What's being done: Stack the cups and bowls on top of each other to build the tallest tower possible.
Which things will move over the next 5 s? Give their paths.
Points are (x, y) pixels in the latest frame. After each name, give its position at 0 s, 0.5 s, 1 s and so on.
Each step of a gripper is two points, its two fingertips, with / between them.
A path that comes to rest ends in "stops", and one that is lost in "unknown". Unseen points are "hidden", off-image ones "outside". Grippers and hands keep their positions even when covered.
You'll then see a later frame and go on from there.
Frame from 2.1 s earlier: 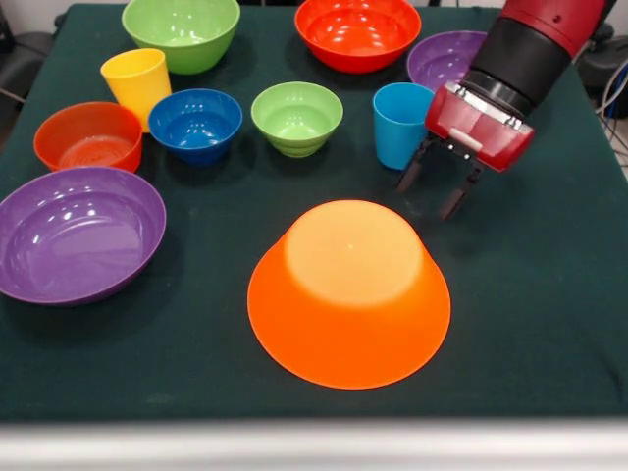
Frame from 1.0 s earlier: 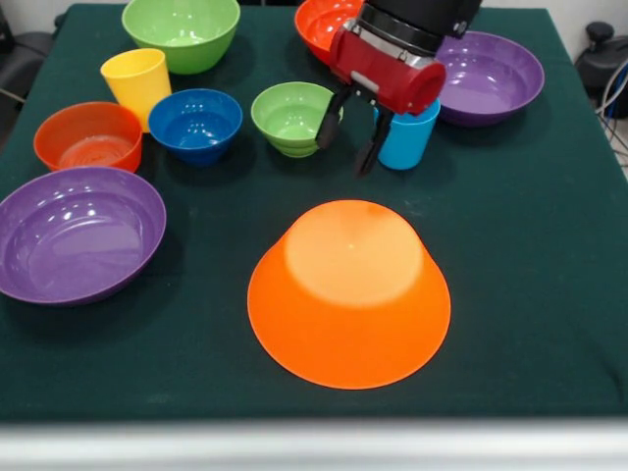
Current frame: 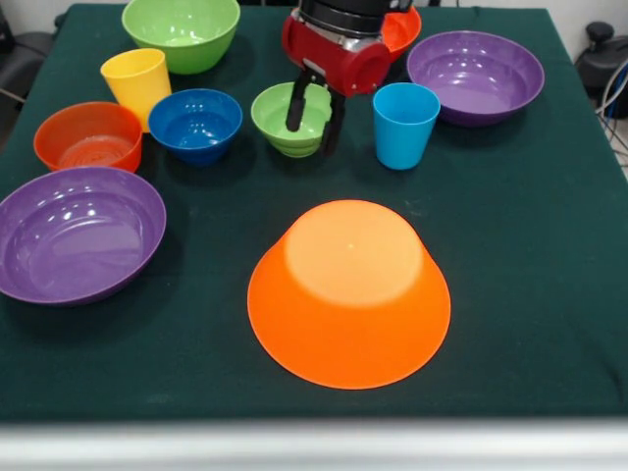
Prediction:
large green bowl: (182, 28) (182, 28) (182, 28) (182, 28) (182, 28) (182, 28) (182, 28) (182, 28) (198, 29) (227, 4) (201, 17)
robot gripper: (292, 129)/(328, 153) (276, 96)/(306, 119) (216, 68)/(237, 90) (182, 41)/(201, 63) (195, 20)/(216, 41) (199, 14)/(223, 33) (187, 14)/(211, 32) (200, 17)/(226, 34) (213, 18)/(238, 33) (218, 0)/(241, 0) (204, 2)/(227, 12)

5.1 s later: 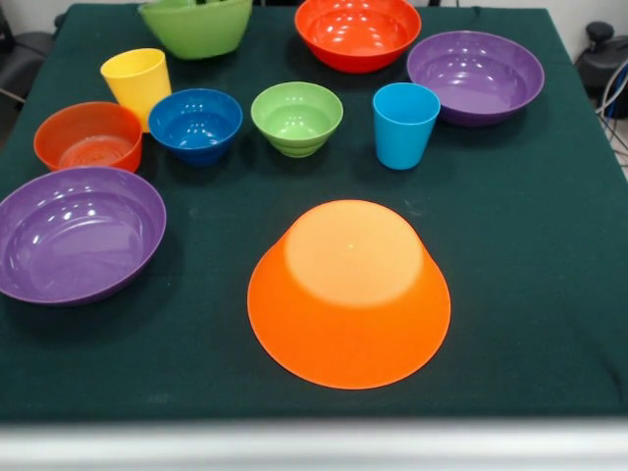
large green bowl: (196, 20) (199, 31) (199, 31) (199, 31) (199, 31) (199, 31) (199, 31) (201, 31) (210, 31) (205, 31) (185, 23)
robot gripper: (201, 2)/(225, 15) (187, 0)/(212, 11) (186, 0)/(210, 10) (193, 1)/(219, 14) (204, 4)/(231, 18) (217, 14)/(245, 28) (234, 23)/(261, 37) (243, 34)/(272, 48) (244, 41)/(259, 51) (234, 42)/(245, 51) (215, 26)/(226, 34)

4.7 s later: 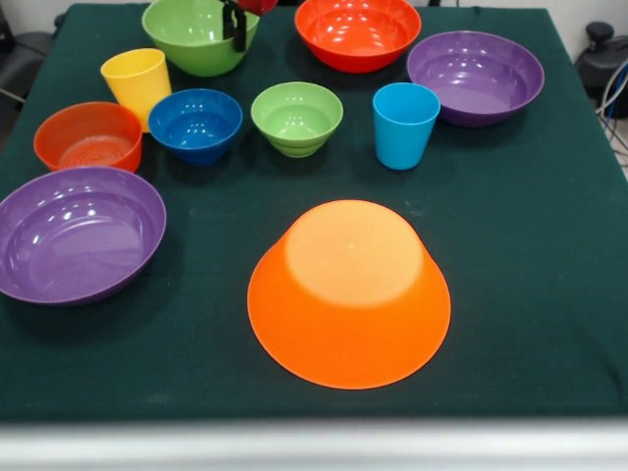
large green bowl: (201, 31) (174, 17) (168, 0) (170, 0) (177, 0) (195, 27) (248, 82) (305, 128) (316, 177) (309, 202) (309, 203)
robot gripper: (229, 42)/(240, 51) (205, 15)/(216, 23) (204, 0)/(215, 0) (209, 0)/(220, 0) (220, 0)/(233, 0) (234, 17)/(248, 27) (301, 73)/(318, 85) (366, 123)/(388, 134) (379, 182)/(401, 193) (374, 221)/(395, 232) (376, 223)/(396, 234)

